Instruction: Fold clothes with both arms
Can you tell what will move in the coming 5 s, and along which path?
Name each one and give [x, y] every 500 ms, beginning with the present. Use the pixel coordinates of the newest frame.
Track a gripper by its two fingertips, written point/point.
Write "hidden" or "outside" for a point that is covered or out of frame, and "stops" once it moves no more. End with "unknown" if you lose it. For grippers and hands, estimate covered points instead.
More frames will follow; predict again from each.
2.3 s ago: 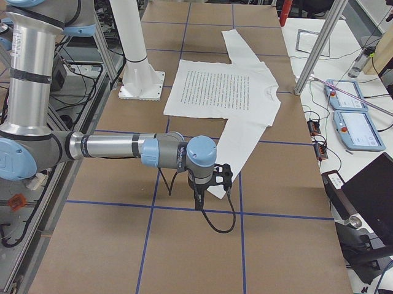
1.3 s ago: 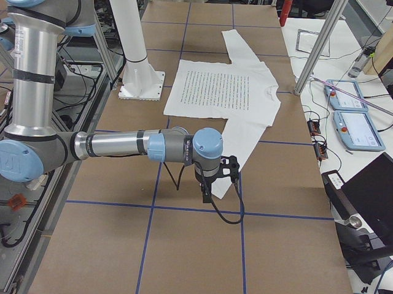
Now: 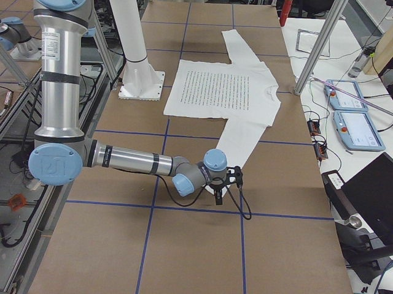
white long-sleeve printed shirt: [230, 100] [230, 100] [230, 100] [230, 100] [230, 100] [230, 99] [229, 96] [229, 91] [227, 88] stops
robot's right gripper: [217, 183]/[219, 201] [218, 182]/[220, 200] [215, 184]/[217, 201] [214, 187]/[215, 199] [219, 186]/[219, 189] [225, 170]/[225, 170] [232, 123]/[232, 123] [241, 75]/[241, 75] [244, 46]/[244, 47] [234, 56]/[234, 56] [234, 61]/[234, 61]

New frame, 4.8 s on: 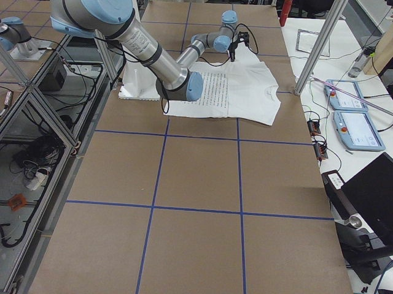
robot's left gripper: outside/[223, 2] outside/[223, 1] outside/[224, 0] outside/[226, 1] [228, 7]/[229, 11] [232, 13]/[232, 18] [234, 20]/[234, 26] [232, 23]/[232, 29] [230, 25]/[230, 31] [230, 27]/[229, 32] [229, 28]/[228, 33]
robot's right gripper: [232, 61]/[232, 61] [236, 56]/[236, 57] [236, 47]/[238, 54] [240, 48]/[241, 58] [248, 61]/[250, 70] [251, 81]/[256, 91] [248, 96]/[253, 109] stops

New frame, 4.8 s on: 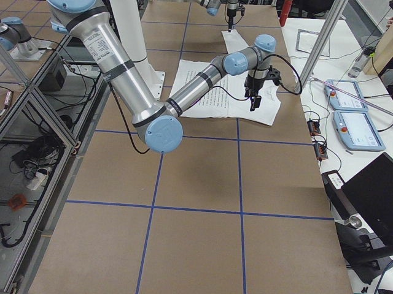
robot's left gripper: [229, 28]/[229, 33] [229, 29]/[228, 33] [228, 29]/[228, 33] [228, 30]/[228, 33] [228, 31]/[228, 34] [228, 31]/[228, 34] [228, 33]/[228, 33] [231, 32]/[231, 32] [239, 27]/[239, 27] [252, 32]/[252, 32] [259, 44]/[259, 45]
robot's right gripper: [246, 98]/[251, 111] [246, 97]/[252, 110] [247, 98]/[252, 111] [247, 98]/[252, 111] [248, 98]/[254, 111] [249, 98]/[254, 111] [249, 99]/[255, 112] [246, 99]/[251, 113] [235, 112]/[239, 126] [226, 130]/[230, 144] [223, 135]/[226, 150]

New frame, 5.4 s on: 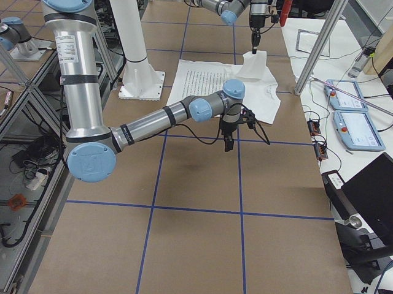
robot's left gripper: [253, 55]/[253, 55] [242, 67]/[242, 67] [234, 74]/[234, 74] [237, 77]/[237, 77] [233, 81]/[233, 81] [231, 81]/[232, 81] [235, 77]/[237, 78] [234, 65]/[235, 68] [223, 48]/[223, 52] [215, 37]/[214, 42] [213, 37]/[212, 42]
robot's right gripper: [224, 135]/[227, 150] [227, 136]/[230, 151] [227, 137]/[230, 152] [229, 135]/[233, 150] [231, 132]/[235, 147] [233, 128]/[237, 143] [231, 121]/[234, 136] [221, 109]/[222, 123] [204, 104]/[204, 117] [184, 106]/[183, 118] [172, 104]/[170, 116]

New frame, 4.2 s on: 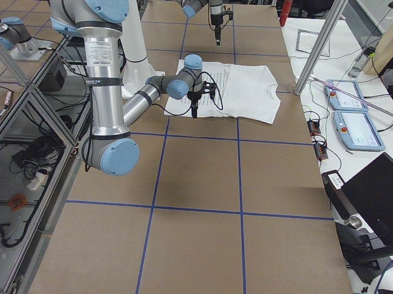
robot's right gripper: [195, 105]/[195, 118] [177, 105]/[175, 117] [171, 104]/[170, 115] [169, 107]/[168, 116] [170, 108]/[169, 117] [171, 108]/[169, 116] [171, 109]/[170, 116] [170, 110]/[169, 117] [170, 111]/[169, 117] [169, 111]/[169, 115] [169, 110]/[169, 111]

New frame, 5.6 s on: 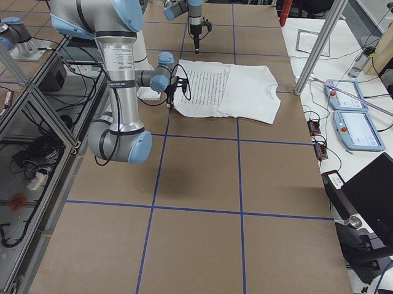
robot's left gripper: [196, 49]/[197, 55] [183, 57]/[184, 63] [184, 57]/[185, 63] [184, 58]/[185, 65] [184, 60]/[184, 65] [182, 61]/[183, 65] [182, 62]/[182, 65] [181, 62]/[181, 62] [177, 57]/[177, 57] [173, 50]/[173, 50] [171, 47]/[171, 47]
robot's right gripper: [172, 106]/[172, 106] [176, 100]/[175, 101] [177, 99]/[177, 99] [178, 99]/[178, 99] [179, 99]/[179, 100] [180, 99]/[180, 100] [181, 100]/[181, 100] [182, 100]/[182, 100] [179, 100]/[179, 100] [170, 100]/[170, 100] [164, 95]/[164, 96]

